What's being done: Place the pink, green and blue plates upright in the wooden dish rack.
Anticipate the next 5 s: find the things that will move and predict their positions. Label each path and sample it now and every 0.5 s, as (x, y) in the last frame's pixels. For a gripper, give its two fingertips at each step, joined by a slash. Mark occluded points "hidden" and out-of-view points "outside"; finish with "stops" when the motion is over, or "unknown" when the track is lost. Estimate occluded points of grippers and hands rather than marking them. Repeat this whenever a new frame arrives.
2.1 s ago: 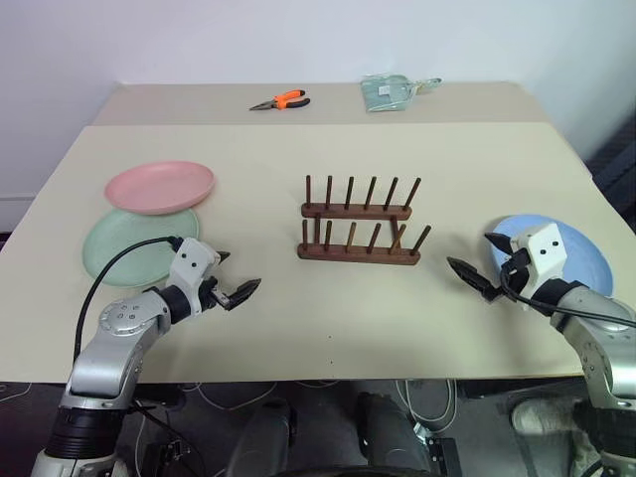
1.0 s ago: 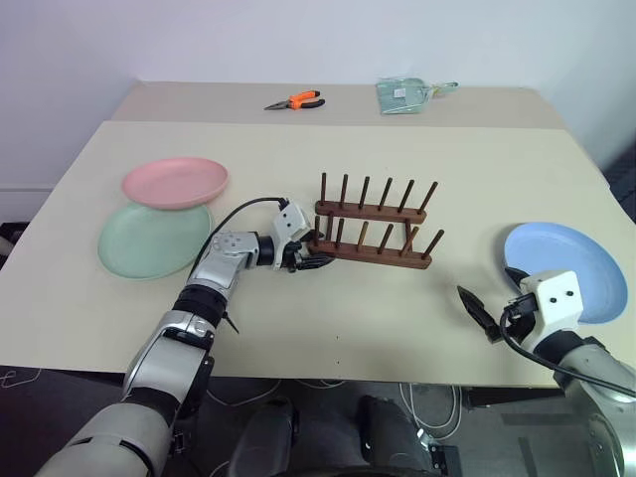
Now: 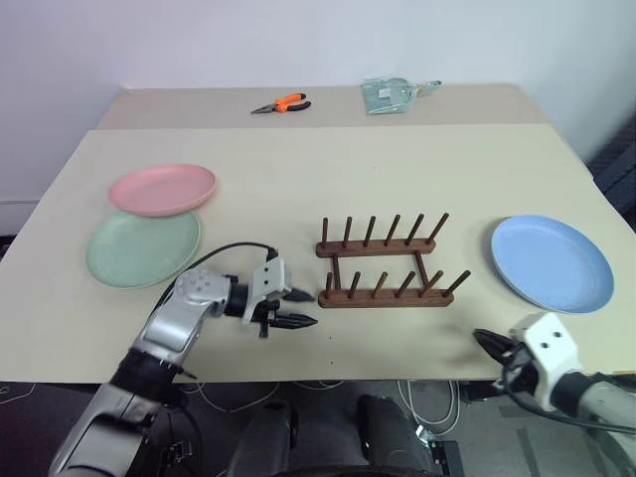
wooden dish rack: (385, 267) (390, 250) (378, 214) stops
pink plate: (162, 190) (175, 186) (165, 189) (161, 189) (171, 173) (181, 158) (295, 115) (386, 109) (426, 118) (447, 141) (439, 178)
green plate: (143, 245) (156, 239) (146, 244) (141, 244) stops
blue plate: (552, 263) (561, 272) (551, 267) (550, 265) stops
left gripper: (315, 298)/(319, 321) (348, 291)/(353, 304) (300, 231)/(316, 241) (134, 145)/(184, 138) (148, 169)/(174, 162) (161, 194)/(165, 186) (250, 142)/(255, 143) (313, 145)/(321, 154) (314, 193)/(331, 220) (329, 237)/(349, 278) (308, 234)/(332, 269)
right gripper: (472, 333)/(477, 329) (438, 294)/(444, 289) (420, 261)/(431, 251) (371, 282)/(399, 249) (374, 280)/(402, 247) (377, 277)/(406, 245) (369, 207)/(385, 199) (378, 160)/(384, 169) (414, 154)/(422, 155) (434, 161)/(445, 156) (435, 164)/(457, 149)

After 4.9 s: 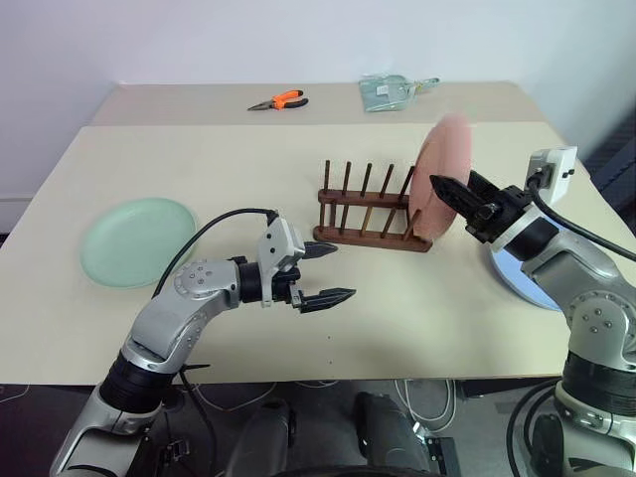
green plate: (138, 242) (134, 244) (141, 241) (184, 219) (303, 126) (347, 103) (388, 96) (391, 125) (394, 154) (400, 173) (392, 171)
blue plate: (548, 262) (546, 260) (552, 266) (552, 266) (546, 262) (546, 262) (546, 262) (550, 264) (555, 266) (566, 270) (576, 260)
left gripper: (339, 248)/(357, 291) (185, 176)/(232, 182) (87, 254)/(105, 248) (133, 233)/(138, 236) (240, 113)/(244, 115) (246, 157)/(262, 166) (268, 209)/(291, 226) (290, 227)/(310, 248) (312, 245)/(329, 271) (329, 256)/(344, 284) (332, 260)/(346, 289)
right gripper: (430, 176)/(443, 167) (455, 116)/(513, 78) (304, 241)/(325, 184) (304, 247)/(321, 192) (304, 163)/(300, 210) (337, 138)/(342, 156) (370, 121)/(381, 116) (414, 119)/(447, 104) (458, 117)/(513, 92) (503, 196)/(560, 170) (540, 250)/(556, 243)

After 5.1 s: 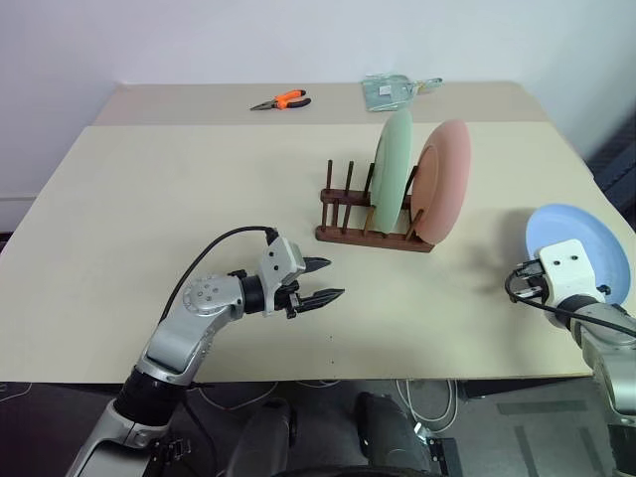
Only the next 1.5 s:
blue plate: (578, 258) (515, 43) (338, 64) (337, 129)
left gripper: (332, 261)/(346, 290) (307, 246)/(322, 271) (263, 227)/(282, 248) (251, 230)/(271, 248)
right gripper: (548, 260)/(555, 257) (491, 56)/(503, 53) (335, 34)/(344, 33) (326, 105)/(334, 104)

